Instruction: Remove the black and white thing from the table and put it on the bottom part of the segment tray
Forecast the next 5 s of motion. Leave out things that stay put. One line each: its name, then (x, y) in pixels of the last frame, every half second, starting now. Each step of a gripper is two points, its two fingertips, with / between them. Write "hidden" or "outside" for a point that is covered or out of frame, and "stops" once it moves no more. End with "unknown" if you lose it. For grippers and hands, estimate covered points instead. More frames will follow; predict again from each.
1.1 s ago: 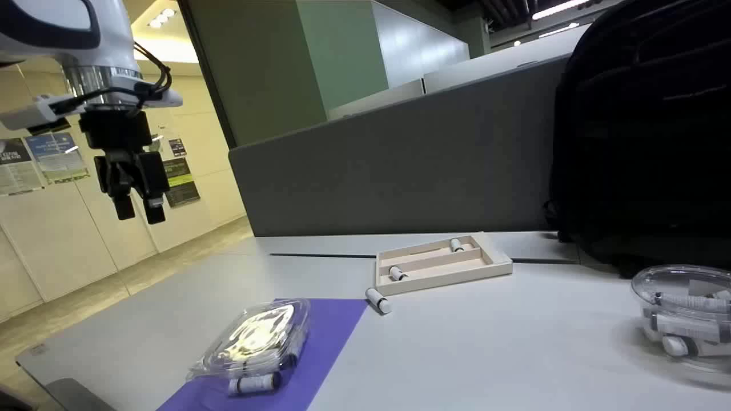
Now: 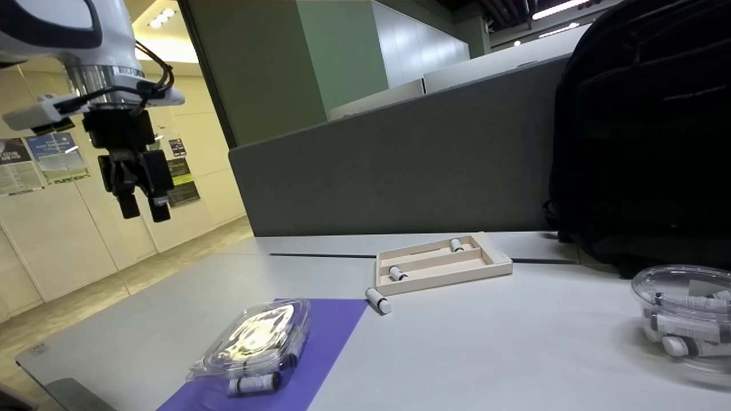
gripper: (164, 218)/(135, 215) (248, 190)/(210, 199) (310, 189)/(263, 198) (323, 190)/(274, 199) (356, 190)/(315, 209) (378, 225)/(335, 241) (393, 250)/(350, 265) (393, 262)/(350, 276) (405, 281)/(364, 296) (405, 290)/(366, 306) (389, 298)/(369, 307)

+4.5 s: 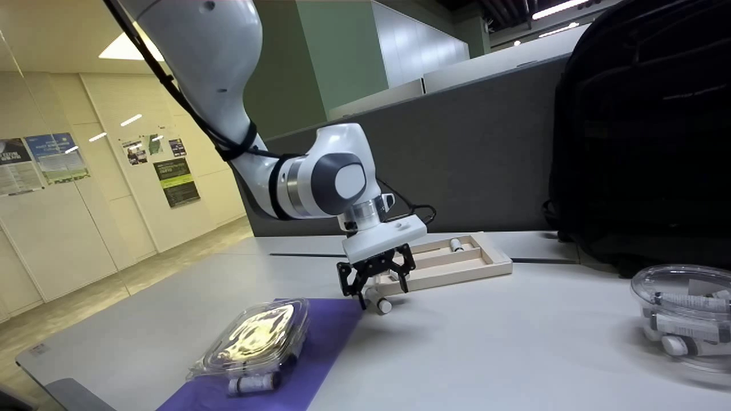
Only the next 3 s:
small white tube with black band: (378, 300) (372, 291) (365, 282) (366, 270) (395, 258) (419, 270) (436, 267)
gripper: (404, 290)/(366, 306) (388, 298)/(369, 306) (372, 295)/(362, 300) (370, 268)/(360, 271) (402, 251)/(391, 253) (418, 257)/(395, 259) (420, 246)/(382, 250)

